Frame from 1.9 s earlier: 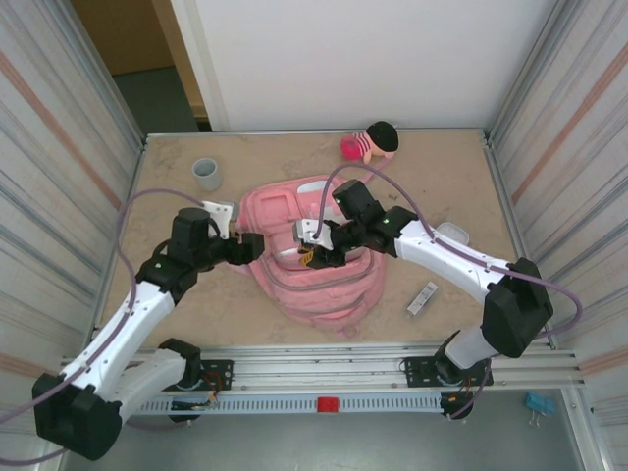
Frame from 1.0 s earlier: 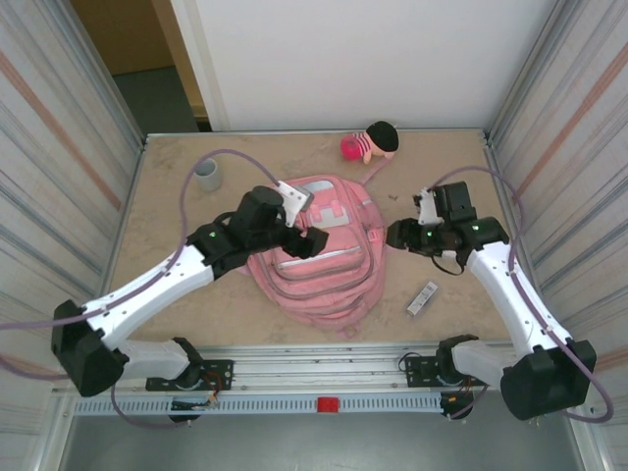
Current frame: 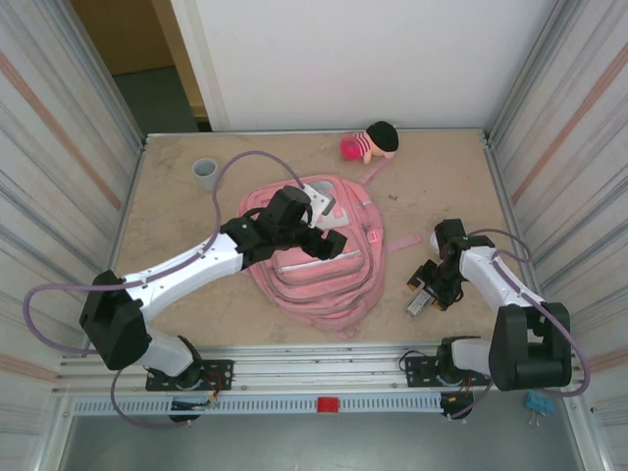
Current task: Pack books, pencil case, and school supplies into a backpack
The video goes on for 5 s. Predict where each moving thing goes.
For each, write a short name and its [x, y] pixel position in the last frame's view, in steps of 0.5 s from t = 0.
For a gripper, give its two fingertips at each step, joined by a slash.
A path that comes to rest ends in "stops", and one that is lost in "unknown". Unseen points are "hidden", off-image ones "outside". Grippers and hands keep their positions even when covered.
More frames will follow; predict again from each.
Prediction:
small clear stationery case: [422, 299] [422, 299] [421, 288] [419, 245] [420, 240] [420, 233] [421, 226] [366, 234] [321, 241] [314, 242] [307, 244]
robot's left gripper: [316, 223]/[343, 239] [317, 224]/[344, 240] [318, 224]/[344, 241] [309, 250]/[320, 281] [308, 252]/[319, 281] [307, 243]/[318, 264] [311, 248]/[313, 250] [304, 231]/[306, 233] [305, 231]/[307, 233] [303, 226]/[305, 228] [303, 226]/[305, 228]
robot's right gripper: [413, 290]/[431, 304] [413, 296]/[427, 307] [413, 282]/[425, 292] [411, 243]/[423, 251] [413, 237]/[425, 244] [416, 231]/[427, 236] [410, 226]/[423, 227] [346, 251]/[354, 237] [324, 253]/[328, 235] [323, 255]/[327, 232] [328, 252]/[339, 235]

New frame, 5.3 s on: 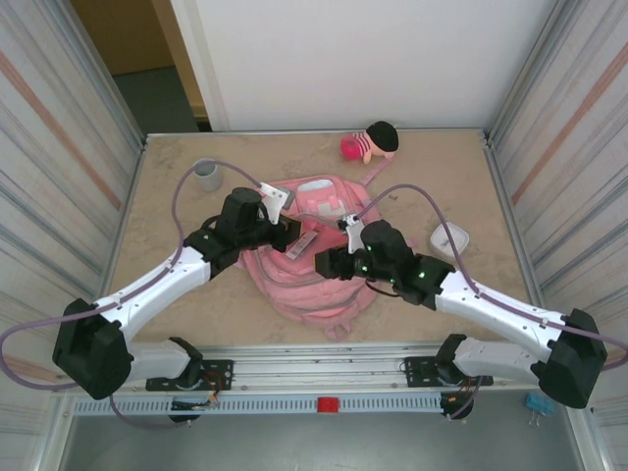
robot's left gripper: [300, 223]/[302, 224] [306, 226]/[308, 226] [308, 228]/[309, 228] [303, 227]/[305, 228] [308, 238]/[320, 249] [270, 226]/[289, 235] [260, 242]/[276, 262] [265, 262]/[271, 285] [275, 276]/[275, 279] stops
robot's right gripper: [314, 258]/[326, 254] [306, 254]/[315, 262] [297, 258]/[300, 262] [293, 248]/[299, 255] [331, 240]/[346, 245] [323, 270]/[337, 247] [325, 277]/[323, 257] [324, 266]/[324, 264] [323, 262]/[323, 260] [323, 257]/[333, 241] [317, 271]/[330, 278]

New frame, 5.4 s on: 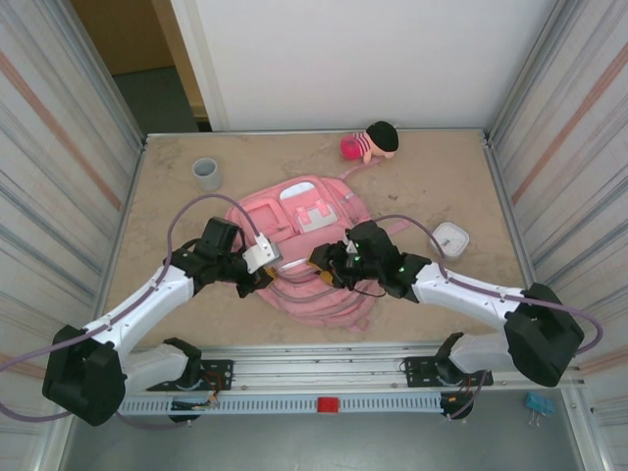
robot's left gripper: [275, 276]/[275, 277] [282, 282]/[282, 283] [292, 281]/[298, 302] [283, 253]/[286, 283] [298, 268]/[298, 272] [297, 268]/[297, 271] [296, 267]/[296, 270] [291, 264]/[291, 267] [267, 253]/[271, 263] [276, 250]/[282, 278] [284, 262]/[286, 269]
robot's right gripper: [307, 263]/[316, 273] [306, 259]/[307, 261] [306, 257]/[307, 258] [317, 257]/[318, 257] [323, 253]/[329, 256] [325, 285]/[338, 282] [314, 283]/[327, 279] [339, 269]/[340, 269] [318, 278]/[319, 277] [296, 281]/[298, 281] [307, 275]/[308, 275]

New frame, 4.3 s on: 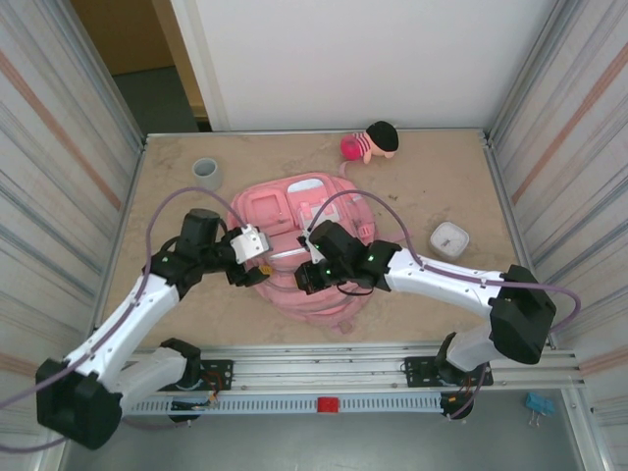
pink backpack: [305, 247] [304, 248] [302, 250] [301, 250] [299, 251] [295, 253] [295, 253] [293, 251] [291, 249] [291, 247] [304, 239]
robot's left gripper: [261, 242]/[271, 268] [285, 260]/[288, 274] [265, 258]/[268, 268] [297, 254]/[300, 276] [296, 260]/[296, 262] [285, 255]/[290, 277] [314, 265]/[315, 267] [309, 263]/[309, 265] [263, 206]/[288, 232] [229, 253]/[258, 252] [247, 269]/[266, 267]
robot's right gripper: [296, 283]/[297, 282] [298, 279]/[300, 279] [325, 270]/[326, 269] [318, 273]/[320, 273] [340, 259]/[340, 259] [330, 269]/[331, 269] [333, 268]/[334, 268] [333, 251]/[334, 251] [327, 208]/[353, 210] [316, 248]/[344, 246] [330, 261]/[351, 263]

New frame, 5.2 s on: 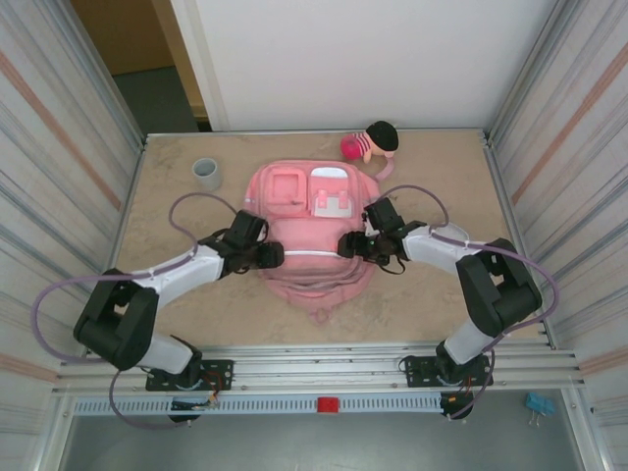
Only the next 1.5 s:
robot's left gripper: [260, 256]/[279, 255] [215, 191]/[254, 192] [190, 224]/[226, 229] [175, 221]/[209, 219]
robot's right gripper: [342, 252]/[364, 257] [392, 189]/[427, 195] [425, 226]/[460, 231] [413, 228]/[445, 228]

